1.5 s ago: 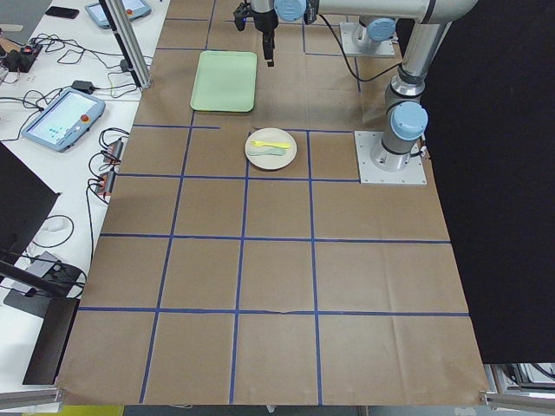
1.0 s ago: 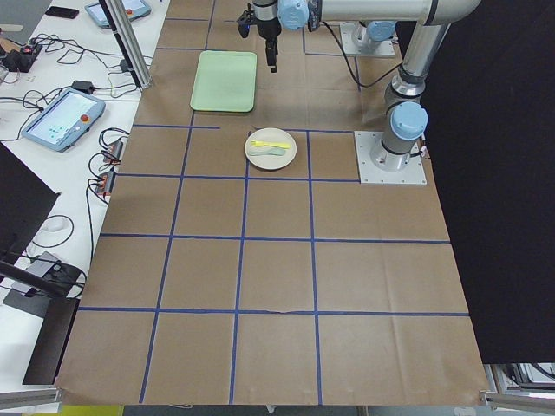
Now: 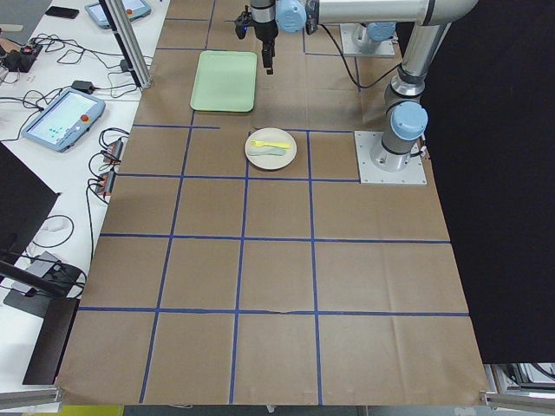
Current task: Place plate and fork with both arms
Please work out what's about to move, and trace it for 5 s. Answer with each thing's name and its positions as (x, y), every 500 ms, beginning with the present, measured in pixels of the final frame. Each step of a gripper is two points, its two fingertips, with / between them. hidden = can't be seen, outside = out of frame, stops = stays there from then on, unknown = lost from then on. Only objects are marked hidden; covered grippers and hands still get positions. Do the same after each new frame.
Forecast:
robot's left gripper: (270, 75)/(272, 59) (270, 75)/(273, 59) (271, 84)/(272, 67) (269, 116)/(272, 98) (269, 144)/(273, 126) (269, 149)/(272, 131) (269, 156)/(272, 137) (270, 169)/(273, 148) (271, 175)/(273, 155) (270, 172)/(271, 163) (267, 166)/(268, 164)

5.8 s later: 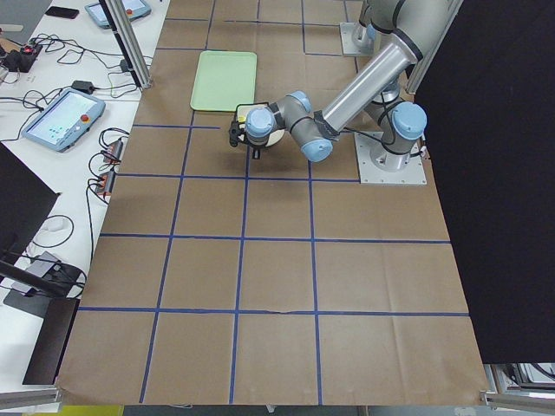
round white plate: (259, 127) (246, 98) (235, 84) (225, 80) (220, 77) stops
yellow plastic fork: (258, 121) hidden hidden hidden hidden hidden (220, 76) stops
robot's left gripper: (257, 146)/(257, 145) (250, 119)/(250, 118) (232, 96)/(232, 95) (222, 94)/(222, 93) (219, 95)/(219, 93) (220, 93)/(221, 84) (231, 86)/(233, 68) (250, 67)/(252, 50) (259, 52)/(261, 34) stops
robot's right gripper: outside outside outside outside outside outside outside outside outside outside (242, 6)/outside

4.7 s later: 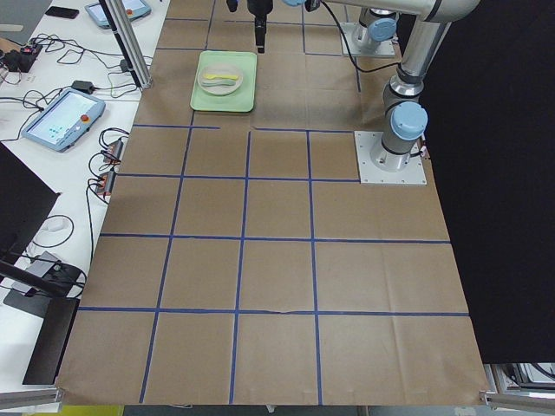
yellow plastic fork: (220, 76) (220, 76) (220, 76) (220, 76) (220, 76) (220, 76) (220, 76) (220, 76) (220, 76) (220, 72) (219, 63)
robot's right gripper: outside (233, 19)/(234, 6) (221, 48)/(223, 36) (220, 61)/(221, 53) (220, 71)/(221, 64) (222, 77)/(223, 71) (224, 80)/(225, 73) (224, 81)/(224, 75) (223, 79)/(223, 76) (222, 75)/(222, 72) (222, 64)/(223, 61)

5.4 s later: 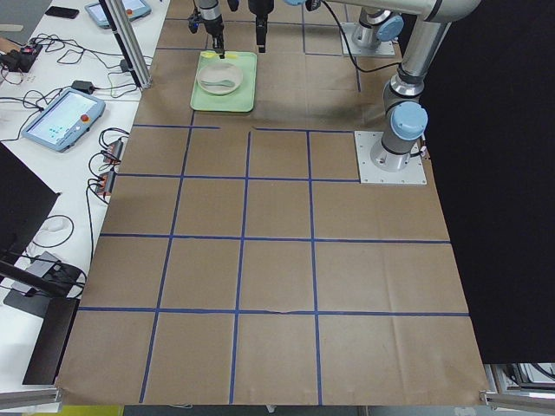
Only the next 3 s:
robot's right gripper: (223, 50)/(224, 48) (227, 55)/(227, 52) (227, 59)/(227, 56) (225, 48)/(226, 38) (236, 13)/(236, 1) outside outside

